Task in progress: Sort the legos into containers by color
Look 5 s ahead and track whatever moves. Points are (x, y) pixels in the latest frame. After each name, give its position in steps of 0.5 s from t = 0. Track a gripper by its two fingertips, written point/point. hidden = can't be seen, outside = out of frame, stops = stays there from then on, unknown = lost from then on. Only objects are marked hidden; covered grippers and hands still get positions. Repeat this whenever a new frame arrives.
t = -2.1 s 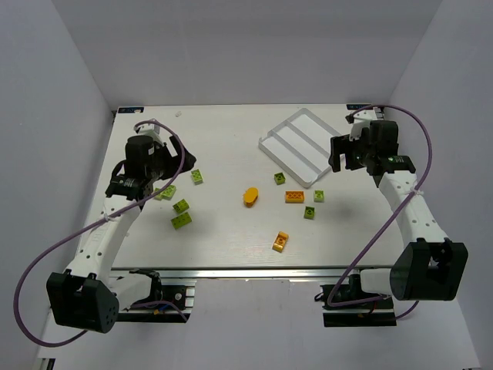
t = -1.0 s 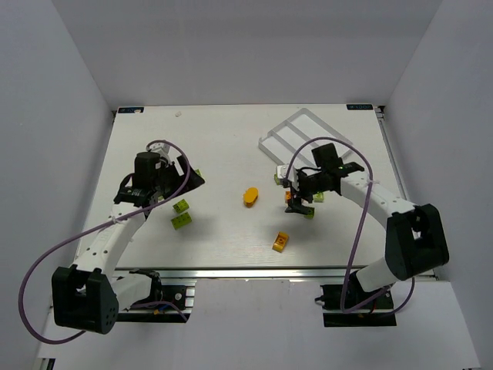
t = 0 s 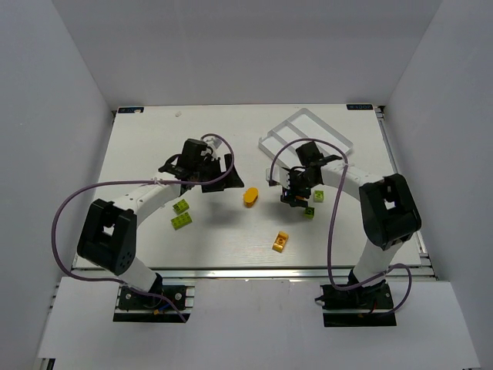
orange rectangular brick: (294, 197) (293, 184) (291, 151) (295, 166) stops
orange oval brick: (250, 197) (250, 197) (250, 197) (250, 197) (250, 197) hidden hidden hidden (286, 154) stops
robot's left gripper: (224, 188)/(243, 184) (230, 190)/(249, 190) (239, 189)/(258, 193) (245, 190)/(265, 196) (245, 194)/(256, 197) (272, 150)/(284, 152) (276, 151)/(287, 153) (281, 143)/(293, 143) (277, 144)/(294, 144) (222, 146)/(244, 142) (188, 201)/(211, 192)
robot's right gripper: (292, 206)/(291, 188) (292, 201)/(292, 193) (292, 153)/(297, 148) (291, 168)/(301, 160) (300, 156)/(311, 149) (314, 165)/(318, 163) (313, 171)/(322, 166) (312, 179)/(321, 174) (307, 201)/(311, 183) (296, 236)/(283, 216) (287, 245)/(273, 232)

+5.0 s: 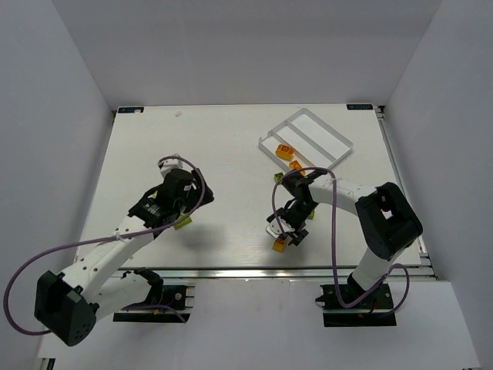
yellow-orange curved brick: (280, 241) (280, 233) (293, 179) (306, 170) stops
light green brick: hidden (196, 177) (196, 177) (196, 177) (196, 177) (196, 177) (196, 176) (200, 174) (246, 145) (295, 142) (299, 139)
robot's left gripper: (188, 201)/(211, 192) (181, 213)/(203, 201) (181, 214)/(203, 203) (182, 214)/(204, 204) (190, 208)/(202, 202) (175, 192)/(192, 180) (188, 175)/(205, 167) (194, 175)/(202, 173) (249, 139)/(256, 136) (294, 138)/(300, 135) (295, 130)/(301, 127)
robot's right gripper: (287, 245)/(273, 232) (283, 237)/(277, 230) (293, 183)/(296, 176) (307, 169)/(312, 163) (301, 169)/(307, 160) (300, 179)/(303, 170) (301, 183)/(306, 173) (302, 182)/(307, 173) (322, 163)/(322, 163) (330, 160)/(330, 160) (327, 168)/(327, 168)

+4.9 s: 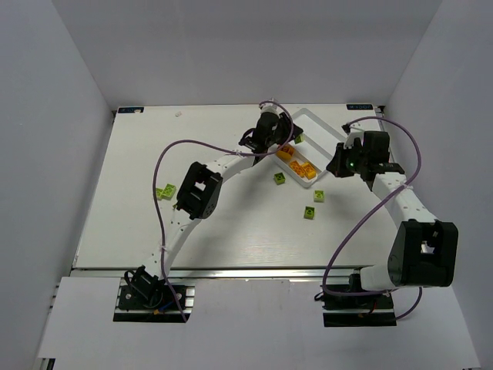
small light green brick: (319, 196) (319, 196) (319, 196) hidden hidden hidden hidden hidden hidden hidden (314, 153)
small light green brick: (158, 193) (158, 193) (158, 193) hidden hidden (158, 193) (158, 193) (158, 193) (157, 193) (177, 178) (207, 153)
robot's left gripper: (295, 132)/(301, 130) (293, 133)/(301, 128) (290, 131)/(300, 125) (216, 123)/(235, 113) (161, 184)/(182, 170) (147, 203)/(167, 190) (147, 200)/(167, 185) (152, 203)/(170, 188) (153, 200)/(167, 183) (160, 195)/(165, 186) (180, 169)/(185, 162)
robot's right gripper: (328, 167)/(328, 167) (321, 172)/(329, 170) (317, 184)/(324, 181) (311, 198)/(324, 194) (314, 197)/(323, 195) (307, 166)/(314, 162) (309, 156)/(320, 151) (308, 158)/(323, 152) (307, 162)/(320, 155) (306, 163)/(320, 156) (312, 167)/(312, 167)

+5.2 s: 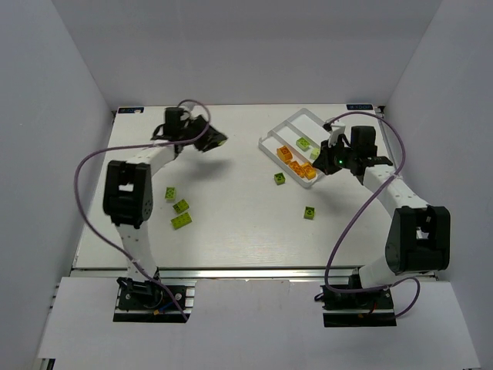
small light green brick: (221, 142) hidden hidden (289, 132) (289, 131) hidden hidden (289, 131) (289, 131) (289, 131) hidden
light green brick: (170, 194) (170, 194) (170, 194) (170, 194) (170, 194) (170, 194) (170, 193) (184, 179) (234, 150) (290, 126) (294, 133)
robot's left gripper: (222, 143)/(227, 138) (287, 135)/(292, 132) (286, 126)/(293, 122) (283, 133)/(294, 128) (225, 106)/(239, 99) (172, 194)/(194, 184) (160, 197)/(180, 196) (169, 192)/(177, 191) (239, 137)/(245, 135) (287, 131)/(291, 128) (286, 129)/(295, 123)
robot's right gripper: (314, 164)/(314, 164) (316, 167)/(316, 167) (316, 168)/(316, 168) (311, 172)/(314, 171) (284, 186)/(286, 176) (270, 178)/(278, 168) (272, 181)/(280, 172) (274, 181)/(283, 171) (307, 161)/(307, 161) (327, 153)/(327, 153) (326, 157)/(326, 157)

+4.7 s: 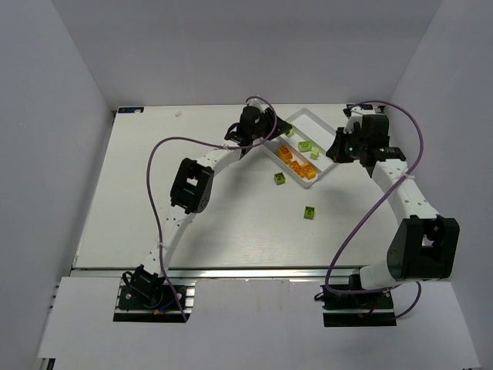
light green brick: (290, 127) (296, 137) stops
small darker green brick: (309, 213) (309, 213) (309, 213) (309, 213) (309, 213) hidden (336, 147) stops
robot's left gripper: (287, 130)/(291, 126) (287, 131)/(297, 124) (262, 115)/(275, 109) (193, 180)/(214, 173) (171, 208)/(194, 198) (164, 225)/(187, 215) (174, 233)/(194, 219) (178, 234)/(197, 219) (172, 226)/(192, 214) (172, 221)/(192, 210) (179, 221)/(195, 213)
robot's right gripper: (328, 153)/(328, 153) (323, 158)/(324, 158) (309, 208)/(313, 191) (307, 216)/(311, 196) (308, 213)/(310, 205) (304, 175)/(308, 169) (333, 142)/(341, 140) (324, 142)/(340, 140) (319, 143)/(333, 140) (320, 146)/(334, 143) (320, 146)/(334, 144)

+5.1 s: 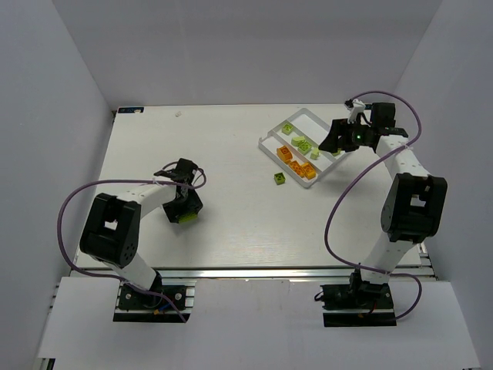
long darker green brick: (186, 217) (214, 202) hidden hidden (306, 106) (311, 114) hidden (315, 118) hidden hidden (315, 137)
robot's left gripper: (179, 221)/(196, 212) (241, 168)/(255, 164) (294, 123)/(305, 119) (300, 124)/(309, 117) (306, 109)/(311, 96) (308, 126)/(312, 111) (309, 124)/(312, 109) (280, 120)/(287, 101) (213, 141)/(231, 125) (179, 187)/(201, 176) (168, 212)/(190, 203)
robot's right gripper: (320, 147)/(333, 145) (325, 152)/(325, 152) (329, 156)/(329, 156) (321, 153)/(333, 148) (308, 137)/(322, 129) (299, 119)/(312, 111) (303, 114)/(308, 111) (309, 116)/(314, 113) (316, 122)/(321, 120) (315, 134)/(327, 128) (309, 130)/(325, 121)

